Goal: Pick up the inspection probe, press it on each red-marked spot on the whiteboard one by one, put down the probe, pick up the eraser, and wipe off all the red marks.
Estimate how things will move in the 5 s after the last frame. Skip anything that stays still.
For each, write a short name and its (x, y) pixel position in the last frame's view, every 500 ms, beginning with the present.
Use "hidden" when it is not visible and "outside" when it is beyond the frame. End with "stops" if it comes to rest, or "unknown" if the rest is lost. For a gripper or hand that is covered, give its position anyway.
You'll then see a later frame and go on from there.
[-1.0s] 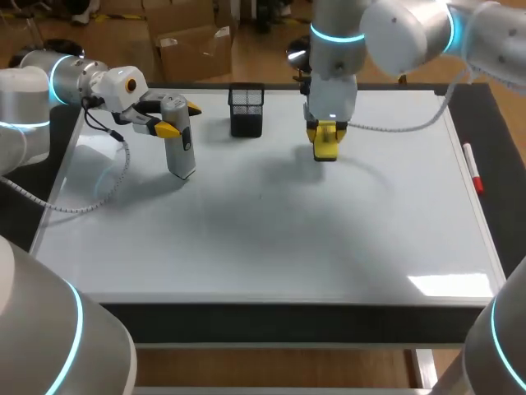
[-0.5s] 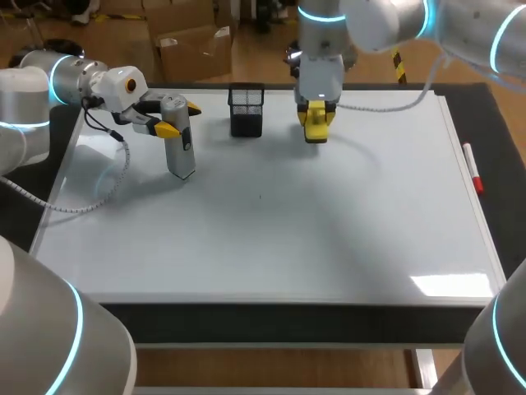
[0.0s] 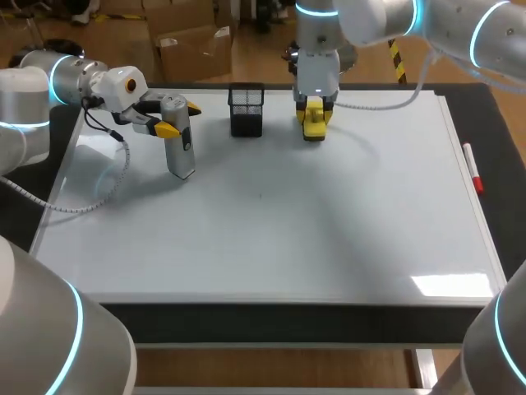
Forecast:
grey inspection probe: (178, 137) (178, 137) (178, 137) (178, 137) (178, 137) (178, 137) (178, 135) (180, 123) (187, 93) (203, 66) (220, 56)
robot's left gripper: (186, 119) (186, 119) (186, 119) (186, 119) (186, 119) (186, 119) (186, 119) (187, 105) (194, 69) (214, 38) (234, 24)
robot's right gripper: (315, 120) (313, 121) (313, 122) (324, 110) (346, 91) (362, 77) (368, 75) stops

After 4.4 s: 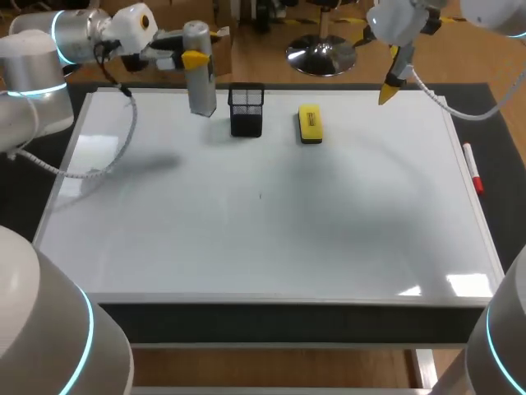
grey inspection probe: (200, 68) (216, 58) (233, 48) (242, 49) (245, 54) (245, 57) (245, 60) (246, 66) (247, 74) (248, 81) (248, 86)
robot's left gripper: (210, 44) (230, 25) (245, 22) (253, 24) (253, 29) (254, 32) (254, 35) (254, 40) (255, 48) (256, 56) (257, 62)

